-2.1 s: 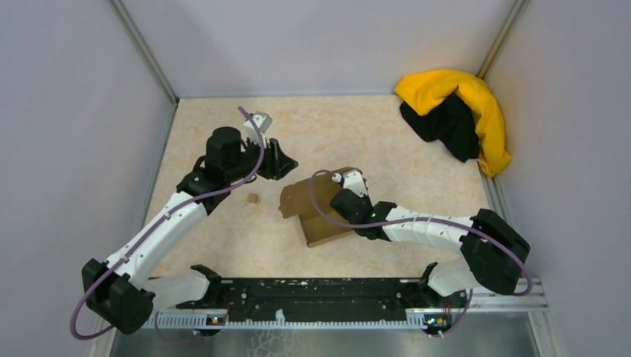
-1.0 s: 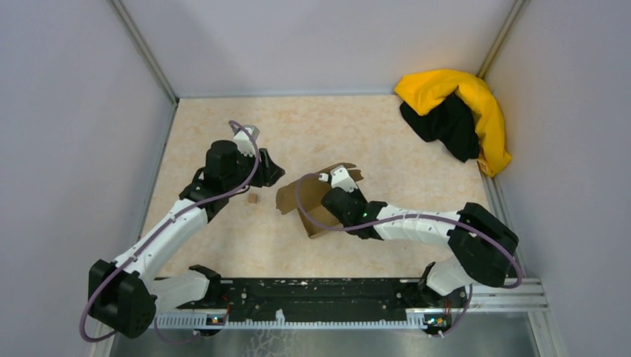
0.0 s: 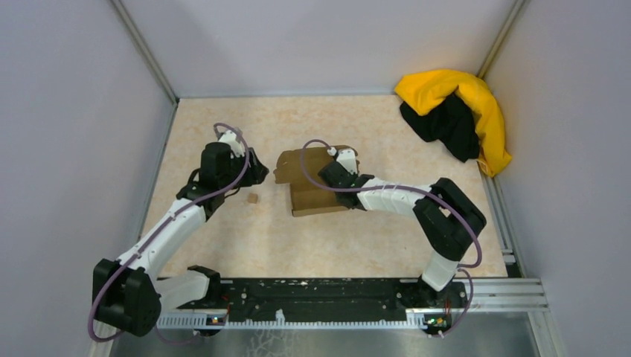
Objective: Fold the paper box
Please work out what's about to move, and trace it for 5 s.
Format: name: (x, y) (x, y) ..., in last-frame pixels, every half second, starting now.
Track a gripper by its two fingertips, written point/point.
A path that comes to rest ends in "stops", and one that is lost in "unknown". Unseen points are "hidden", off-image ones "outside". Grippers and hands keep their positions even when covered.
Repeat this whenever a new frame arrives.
small wooden cube: (252, 198) (252, 198) (252, 198) hidden hidden hidden hidden (306, 201) stops
robot's left gripper: (254, 171)/(267, 169) (246, 179)/(260, 176) (244, 192)/(260, 188) (247, 199)/(258, 197) (250, 198)/(256, 197) (298, 187)/(304, 187) (307, 192)/(320, 192) (292, 168)/(308, 170) (274, 164)/(292, 169) (275, 158)/(290, 166) (278, 165)/(290, 172)
robot's right gripper: (346, 193)/(352, 192) (343, 186)/(356, 185) (348, 189)/(362, 188) (349, 196)/(363, 195) (352, 195)/(366, 194) (365, 187)/(380, 186) (371, 187)/(385, 188) (365, 179)/(384, 173) (360, 162)/(375, 150) (354, 164)/(362, 154) (351, 161)/(357, 154)

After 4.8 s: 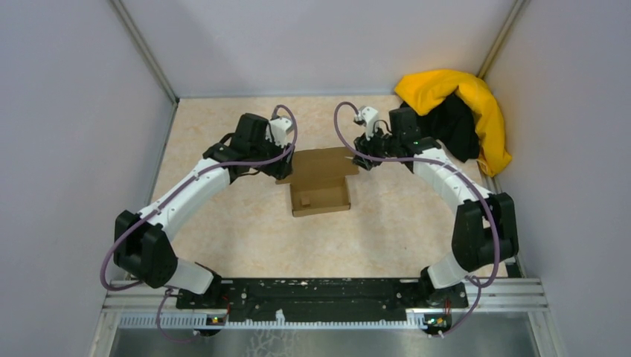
small wooden cube: (306, 201) (306, 202) (305, 203) (303, 203) (303, 203) (303, 203) (302, 201) (300, 196) (302, 191) (304, 186) (308, 182)
robot's left gripper: (278, 163)/(291, 171) (278, 167)/(287, 172) (275, 167)/(283, 171) (274, 160)/(285, 166) (275, 164)/(283, 168) (277, 168)/(281, 170) (277, 168)/(280, 170) (280, 168)/(280, 168) (286, 168)/(286, 168) (291, 166)/(291, 166) (295, 165)/(295, 165)
robot's right gripper: (353, 161)/(360, 153) (349, 162)/(354, 155) (348, 163)/(353, 156) (346, 161)/(350, 157) (346, 161)/(350, 157) (345, 162)/(348, 158) (346, 161)/(348, 159) (344, 161)/(344, 161) (346, 161)/(347, 161) (349, 165)/(349, 165) (352, 161)/(352, 161)

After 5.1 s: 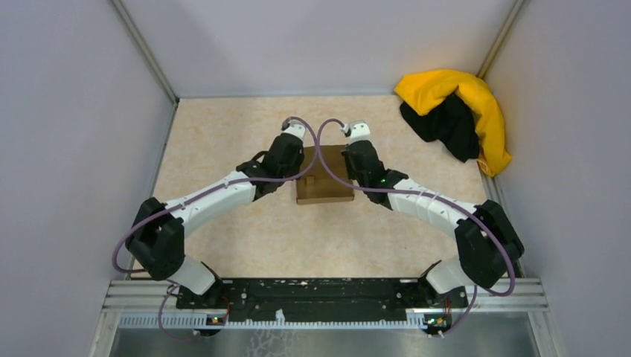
robot's left gripper: (295, 165)/(295, 165) (298, 164)/(298, 164) (298, 165)/(298, 165) (298, 166)/(298, 166) (298, 169)/(298, 169) (299, 177)/(299, 177) (298, 189)/(298, 189) (294, 199)/(297, 199) (292, 199)/(296, 199) (278, 182)/(286, 182) (285, 145)/(290, 145)
robot's right gripper: (352, 160)/(352, 160) (352, 163)/(352, 163) (352, 161)/(352, 161) (351, 162)/(351, 162) (351, 165)/(351, 165) (351, 174)/(352, 174) (351, 182)/(352, 182) (345, 190)/(357, 189) (344, 194)/(359, 192) (345, 193)/(359, 190) (349, 160)/(355, 160)

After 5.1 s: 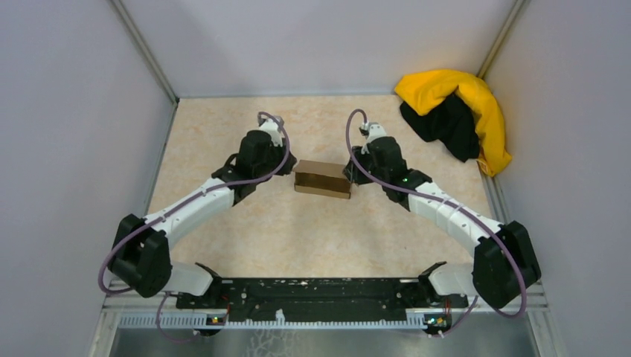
robot's left gripper: (291, 159)/(295, 159) (297, 185)/(300, 185) (292, 168)/(298, 170) (303, 180)/(308, 181) (299, 182)/(305, 183) (271, 179)/(294, 184) (269, 202)/(290, 203) (285, 184)/(304, 184) (289, 184)/(307, 185) (295, 185)/(310, 187) (296, 187)/(311, 189)
robot's right gripper: (344, 171)/(350, 170) (348, 197)/(352, 196) (345, 178)/(352, 177) (341, 186)/(347, 185) (347, 187)/(354, 186) (358, 193)/(383, 192) (347, 197)/(367, 199) (351, 186)/(365, 192) (348, 179)/(361, 184) (346, 179)/(358, 184) (345, 179)/(356, 183)

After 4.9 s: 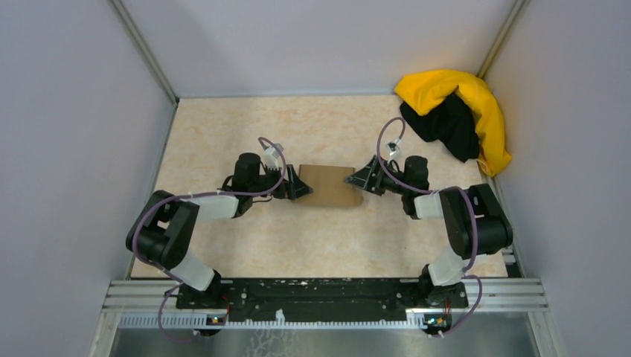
robot's left gripper: (296, 187)/(311, 189) (296, 189)/(311, 191) (298, 191)/(312, 193) (298, 190)/(312, 193) (296, 190)/(311, 193) (297, 192)/(312, 194) (293, 195)/(309, 197) (283, 178)/(303, 181) (275, 144)/(298, 148) (278, 163)/(299, 167) (273, 169)/(294, 173)
robot's right gripper: (345, 178)/(356, 183) (345, 181)/(356, 186) (345, 182)/(355, 188) (346, 180)/(356, 184) (348, 183)/(358, 187) (349, 194)/(358, 198) (350, 198)/(363, 201) (365, 188)/(386, 185) (367, 125)/(400, 123) (352, 140)/(381, 133) (365, 154)/(391, 149)

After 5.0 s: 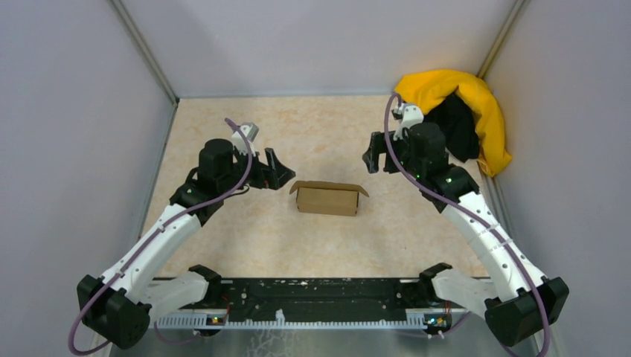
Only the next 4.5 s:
robot's left gripper: (273, 169)/(294, 173) (267, 170)/(289, 176) (276, 176)/(294, 183) (279, 178)/(297, 189) (282, 181)/(293, 188) (286, 183)/(294, 189) (289, 184)/(295, 187) (294, 183)/(296, 184) (297, 184)/(299, 185) (299, 186)/(301, 187)
robot's right gripper: (365, 155)/(390, 150) (365, 187)/(380, 182) (360, 188)/(371, 184) (362, 190)/(373, 185) (362, 190)/(370, 186) (362, 190)/(369, 188) (363, 191)/(368, 189) (364, 191)/(365, 191) (360, 189)/(360, 189) (358, 191)/(358, 191)

